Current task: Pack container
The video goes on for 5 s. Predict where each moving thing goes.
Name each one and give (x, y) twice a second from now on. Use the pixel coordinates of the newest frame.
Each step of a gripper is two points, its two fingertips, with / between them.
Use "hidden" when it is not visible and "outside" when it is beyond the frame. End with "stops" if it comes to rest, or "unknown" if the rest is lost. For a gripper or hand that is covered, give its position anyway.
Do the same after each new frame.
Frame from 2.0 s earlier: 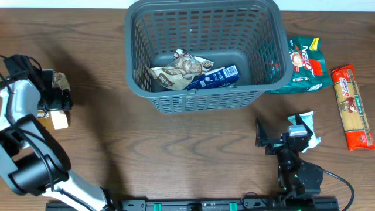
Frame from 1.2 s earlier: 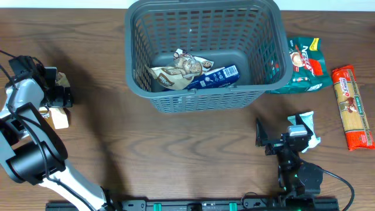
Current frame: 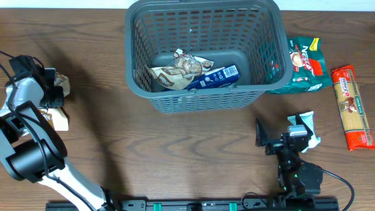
beige and brown snack pouch: (52, 102) (45, 93) (34, 59) (54, 25) (104, 13) (156, 23) (171, 35) (177, 49) (181, 54) (185, 56) (183, 58)
robot's left gripper: (51, 102)/(52, 102) (38, 90)/(39, 90) (28, 60)/(29, 60) (37, 3)/(37, 3) outside (163, 9)/(164, 10) (187, 27)/(188, 27) (181, 50)/(182, 50) (170, 51)/(170, 51) (184, 56)/(185, 56) (182, 59)/(182, 60)

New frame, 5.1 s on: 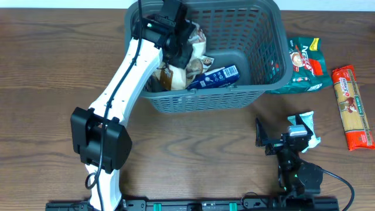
beige and brown snack pouch: (182, 58) (183, 60) (187, 65) stops
robot's left gripper: (179, 56)/(180, 56) (167, 51)/(186, 58) (168, 45)/(194, 57) outside/(154, 3) (0, 46)/(48, 33) outside/(43, 34) stops
robot's right gripper: (261, 119)/(293, 116) (261, 119)/(293, 116) (261, 119)/(293, 116) (261, 119)/(293, 116) (261, 119)/(293, 116) (261, 119)/(293, 116) (261, 119)/(293, 116) (262, 119)/(293, 115) (295, 109)/(331, 116) (337, 86)/outside (327, 68)/(373, 76)

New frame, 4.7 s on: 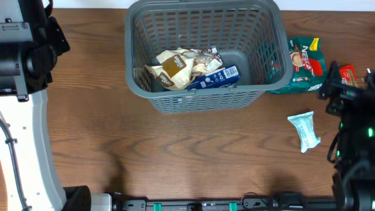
robot's right gripper: (340, 64)/outside (328, 69)/(373, 76) (345, 67)/outside (330, 63)/(362, 71) (318, 55)/(349, 60) (309, 54)/(338, 58) (298, 58)/(328, 57) (290, 62)/(317, 62) (288, 61)/(314, 61) (280, 68)/(305, 69) (281, 69)/(304, 69)

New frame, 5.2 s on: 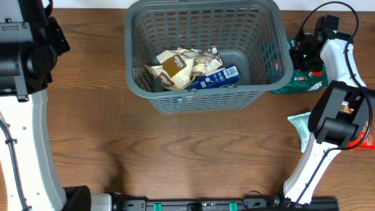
green Nescafe bag: (296, 66) (296, 64) (296, 64) (307, 55) (318, 45) (335, 30) (327, 13) (277, 15) (245, 29) (228, 38) (218, 45)
robot's right gripper: (283, 68)/(302, 69) (292, 67)/(292, 67) (292, 67)/(293, 67) (298, 65)/(299, 65) (316, 50)/(317, 50) (350, 29)/(352, 29) outside (276, 1)/(277, 1) (256, 21)/(257, 21) (234, 29)/(235, 28) (225, 39)/(226, 39)

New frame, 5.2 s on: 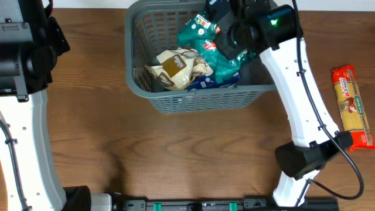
green Nescafe bag: (216, 47) (211, 53) (211, 56) (215, 59) stops
robot's right gripper: (224, 41)/(224, 40) (217, 45)/(218, 45) (215, 48)/(216, 47) (203, 54)/(226, 34) (253, 25)/(289, 14) (348, 52)/outside (359, 75)/outside (335, 102)/(364, 114) (345, 109)/(371, 126) (342, 99)/(373, 109) (346, 98)/outside

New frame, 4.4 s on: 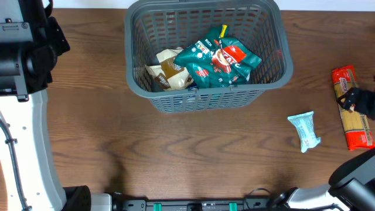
red-ended spaghetti packet: (352, 108) (352, 108) (352, 108) (352, 108) (352, 108) (350, 106) (342, 100) (340, 97) (340, 96) (338, 87) (336, 50)
robot's right gripper: (344, 101)/(373, 111) (343, 100)/(374, 107) (348, 97)/outside (341, 103)/(370, 108) (351, 107)/outside (336, 105)/(362, 110) (324, 98)/(350, 100) (330, 99)/(346, 100) (340, 95)/(341, 95) (337, 88)/(337, 88) (344, 38)/(345, 38)

